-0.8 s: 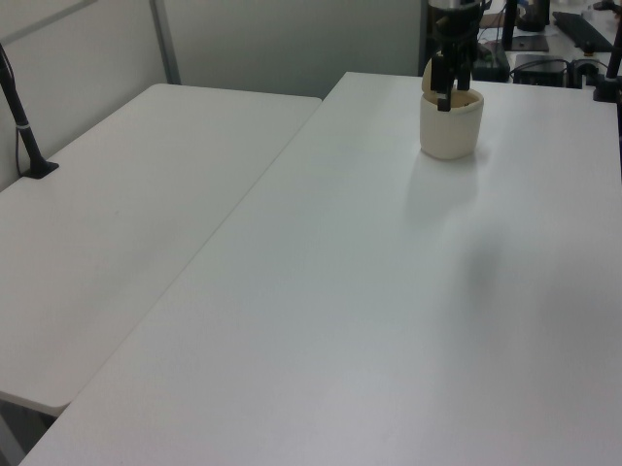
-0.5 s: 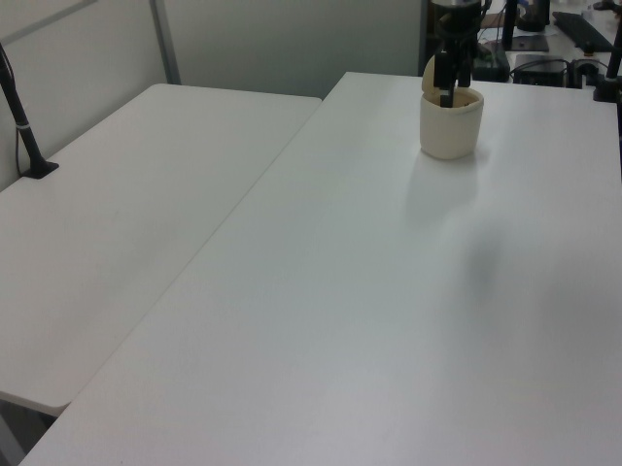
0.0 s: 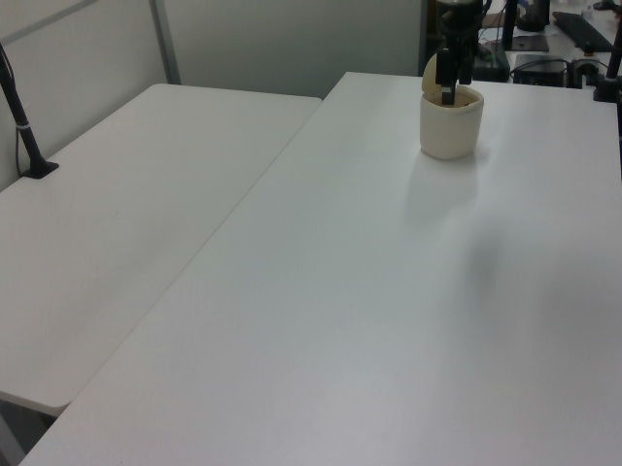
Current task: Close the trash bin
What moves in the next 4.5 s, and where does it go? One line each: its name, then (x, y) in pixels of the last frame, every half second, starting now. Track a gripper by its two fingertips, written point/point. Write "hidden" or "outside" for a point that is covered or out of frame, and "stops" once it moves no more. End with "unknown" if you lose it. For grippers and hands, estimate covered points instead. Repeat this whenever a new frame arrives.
gripper: (464, 85)/(449, 104) (461, 81)/(453, 87) (447, 43)/(444, 43) (440, 26)/(436, 26) (443, 42)/(440, 42) (454, 68)/(450, 69) (457, 101)/(454, 103) (454, 102)/(450, 103) (458, 82)/(443, 88) (463, 79)/(442, 97)

